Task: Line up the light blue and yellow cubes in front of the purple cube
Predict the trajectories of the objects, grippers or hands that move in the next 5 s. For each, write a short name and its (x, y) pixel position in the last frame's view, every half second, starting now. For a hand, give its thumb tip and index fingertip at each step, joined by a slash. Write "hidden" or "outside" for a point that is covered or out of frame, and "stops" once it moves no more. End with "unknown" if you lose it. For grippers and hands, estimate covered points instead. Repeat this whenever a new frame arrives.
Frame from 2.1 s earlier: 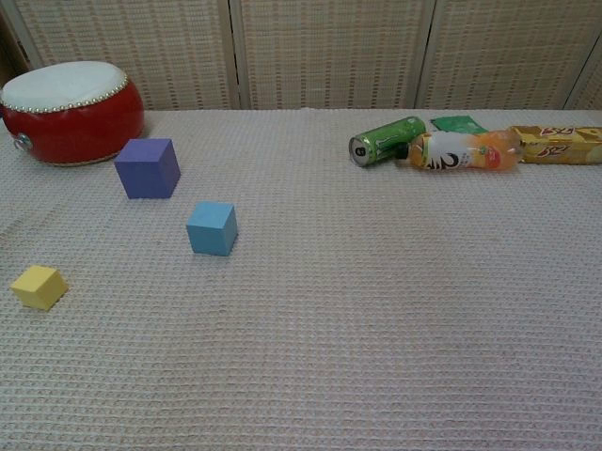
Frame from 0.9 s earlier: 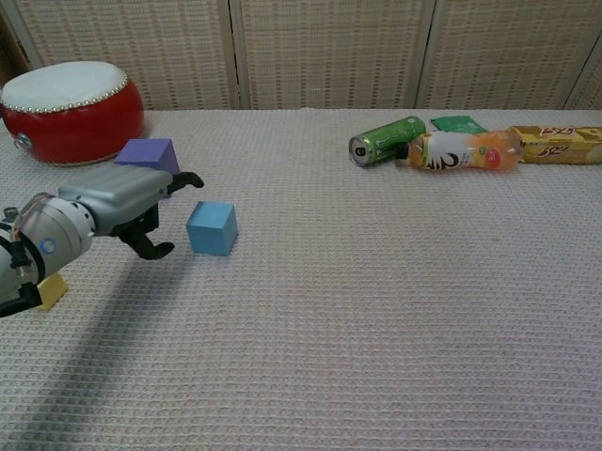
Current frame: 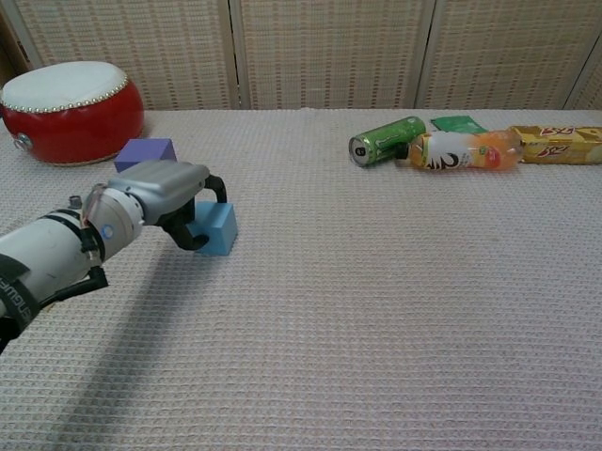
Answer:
light blue cube: (213, 228) (167, 202) (139, 203) (132, 201) (134, 202) (136, 204) (136, 204) (137, 202) (139, 198) stops
left robot hand: (208, 239)/(223, 204) (163, 211)/(177, 179) (134, 212)/(147, 181) (128, 209)/(142, 178) (134, 208)/(150, 175) (137, 213)/(155, 180) (120, 244)/(139, 218) (108, 253)/(132, 220) (107, 255)/(133, 218) (112, 251)/(140, 209) (92, 262)/(124, 217)

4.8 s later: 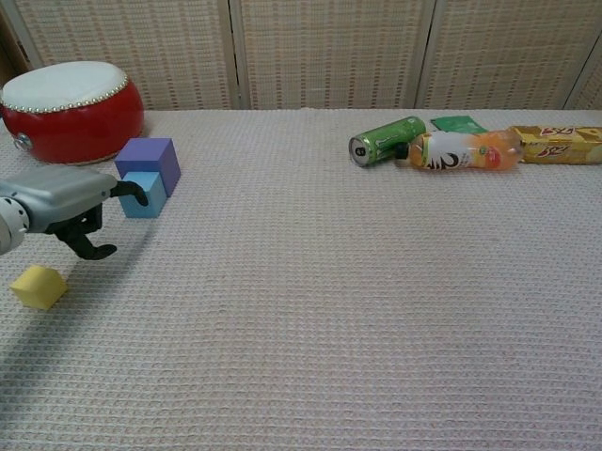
yellow cube: (39, 288) (39, 288) (41, 288) (59, 272) (101, 237) (134, 224) (142, 226) stops
left robot hand: (116, 248)/(146, 205) (56, 282)/(91, 235) (31, 297)/(59, 258) (46, 281)/(63, 253) (90, 246)/(102, 219) (125, 231)/(135, 206) (131, 232)/(143, 209) (132, 233)/(148, 206) (139, 247)/(163, 211) (136, 267)/(166, 226) (122, 271)/(153, 230)

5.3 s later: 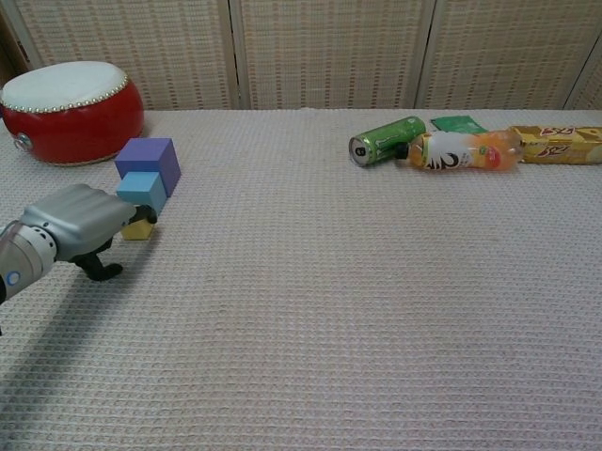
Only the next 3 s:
left robot hand: (121, 268)/(153, 223) (126, 265)/(159, 219) (110, 268)/(139, 228) (98, 272)/(126, 234) (96, 272)/(126, 233) (95, 268)/(123, 230) (97, 267)/(124, 229)

